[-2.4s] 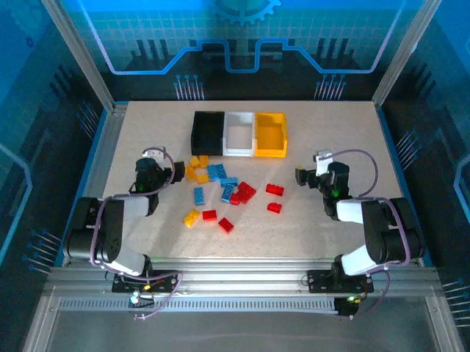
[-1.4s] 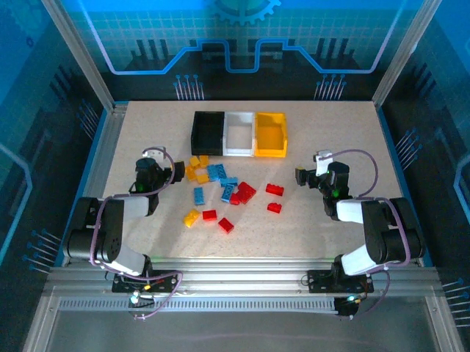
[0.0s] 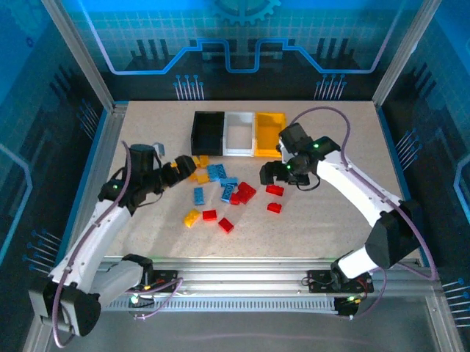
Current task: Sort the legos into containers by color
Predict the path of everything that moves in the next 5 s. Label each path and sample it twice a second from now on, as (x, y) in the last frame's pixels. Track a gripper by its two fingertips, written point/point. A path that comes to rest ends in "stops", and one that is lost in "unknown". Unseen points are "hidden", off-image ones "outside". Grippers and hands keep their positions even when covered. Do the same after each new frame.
red lego brick: (275, 190) (275, 190) (275, 190) (276, 189) (277, 189) (278, 187) (273, 176) (270, 148) (268, 135) (265, 140) hidden
robot's left gripper: (173, 178)/(192, 165) (177, 197)/(196, 183) (179, 196)/(198, 181) (182, 192)/(201, 176) (178, 196)/(196, 179) (177, 198)/(194, 181) (182, 196)/(200, 180) (191, 196)/(208, 181) (191, 192)/(207, 176) (189, 191)/(206, 174) (196, 187)/(213, 170)
robot's right gripper: (265, 181)/(289, 182) (262, 191)/(281, 183) (266, 193)/(282, 183) (272, 185)/(286, 179) (274, 191)/(284, 188) (275, 188)/(281, 186) (269, 176)/(275, 177) (264, 147)/(269, 150) (263, 128)/(267, 131) (264, 132)/(272, 136) (267, 135)/(280, 139)

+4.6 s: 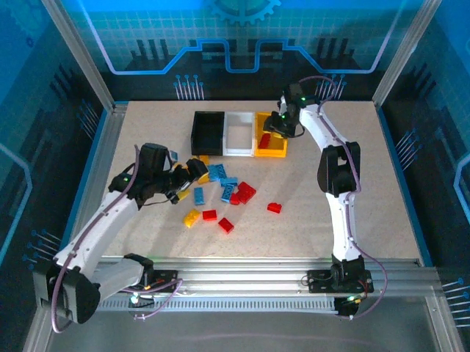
red lego brick: (274, 208) (274, 208) (274, 208) (274, 208) (274, 208) (273, 199) (274, 169) (275, 143) (271, 135) stops
robot's left gripper: (190, 190)/(207, 173) (201, 185)/(218, 169) (204, 175)/(221, 160) (198, 178)/(214, 162) (195, 180)/(211, 164) (194, 181)/(211, 165) (195, 182)/(211, 166) (193, 186)/(210, 170) (190, 194)/(207, 178) (174, 214)/(197, 204) (179, 220)/(200, 218)
robot's right gripper: (265, 132)/(273, 135) (267, 143)/(283, 146) (263, 205)/(278, 192) (270, 211)/(283, 198) (273, 211)/(281, 202) (273, 209)/(278, 205) (269, 163)/(274, 164) (272, 138)/(276, 142) (264, 130)/(272, 136) (258, 140)/(269, 146) (265, 160)/(277, 165)

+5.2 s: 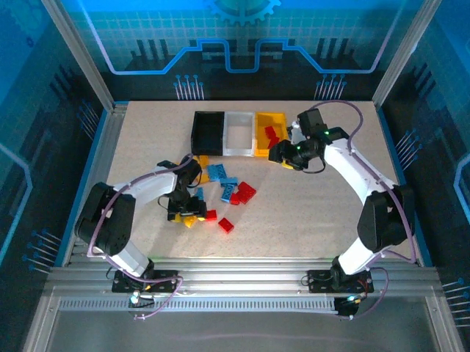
long yellow lego brick: (192, 218) (188, 218) (188, 212) (200, 176) (213, 139) (212, 131) stops
small yellow lego brick: hidden hidden hidden hidden (176, 167) (176, 167) (176, 167) (176, 167) (176, 168) (175, 165) (182, 148)
robot's left gripper: (181, 221)/(200, 219) (183, 219)/(194, 219) (184, 213)/(193, 212) (199, 139)/(206, 136) (202, 136)/(213, 131) (190, 140)/(203, 133) (164, 168)/(179, 158) (170, 173)/(180, 162) (172, 172)/(178, 165) (173, 171)/(178, 165) (172, 156)/(178, 149)
robot's right gripper: (270, 160)/(282, 164) (272, 162)/(283, 167) (272, 163)/(283, 168) (269, 166)/(281, 171) (273, 170)/(285, 174) (267, 174)/(280, 177) (256, 177)/(269, 180) (255, 177)/(268, 179) (256, 180)/(270, 183) stops

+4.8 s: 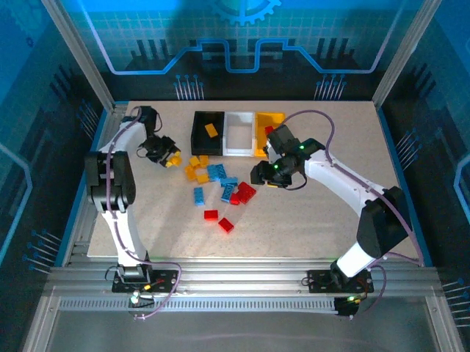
small yellow lego brick: (175, 160) (191, 131) (214, 144) (203, 142) stops
small yellow lego brick: (190, 172) (190, 172) (190, 172) (190, 172) (190, 172) (190, 172) (187, 175) (182, 177) (190, 149) (206, 134) (214, 143)
robot's left gripper: (172, 163)/(177, 157) (187, 134)/(192, 127) (198, 132)/(207, 121) (190, 145)/(205, 133) (182, 175)/(198, 167) (182, 180)/(196, 174) (182, 179)/(192, 175) (180, 181)/(187, 178) (188, 137)/(195, 132) (197, 133)/(208, 127) (187, 149)/(201, 142)
robot's right gripper: (254, 183)/(267, 184) (254, 181)/(267, 183) (258, 183)/(272, 185) (256, 191)/(271, 190) (250, 196)/(265, 194) stops

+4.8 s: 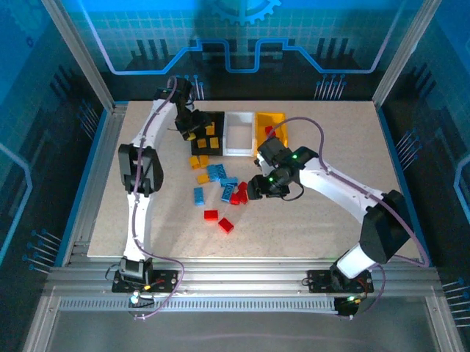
small yellow lego brick: (194, 162) (194, 162) (195, 163) (195, 163) (192, 162) (189, 161) (192, 147) (204, 131) (211, 136) stops
robot's left gripper: (195, 136)/(208, 129) (183, 164)/(198, 158) (187, 166)/(201, 161) (186, 164)/(198, 160) (186, 169)/(196, 165) (185, 171)/(193, 168) (188, 139)/(195, 135) (197, 134)/(207, 130) (190, 149)/(204, 146) (187, 178)/(203, 176) (197, 169)/(210, 165)

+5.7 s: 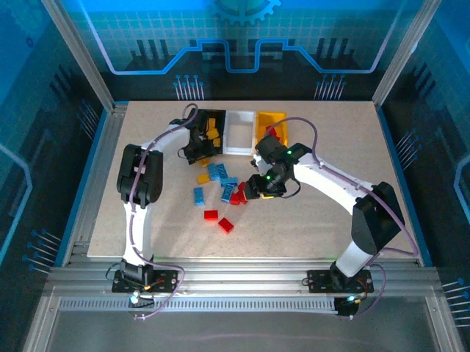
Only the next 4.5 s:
small yellow lego brick: (205, 161) (203, 163) (201, 164) (201, 159) (203, 149) (205, 140) (205, 136) stops
red lego brick: (248, 190) (248, 190) (248, 190) (248, 190) (248, 190) (248, 190) (248, 190) (248, 190) (248, 190) (263, 190)
robot's left gripper: (198, 161)/(211, 157) (198, 160)/(208, 157) (195, 165)/(204, 162) (190, 168)/(197, 166) (194, 125)/(201, 122) (199, 131)/(209, 125) (195, 130)/(210, 122) (187, 174)/(206, 166) stops
robot's right gripper: (249, 198)/(263, 197) (249, 198)/(263, 197) (249, 198)/(263, 197) (247, 200)/(261, 199) (247, 199)/(261, 198) (252, 200)/(266, 199) (254, 197)/(269, 197) (243, 189)/(258, 188) (246, 187)/(261, 185) (266, 188)/(282, 187)

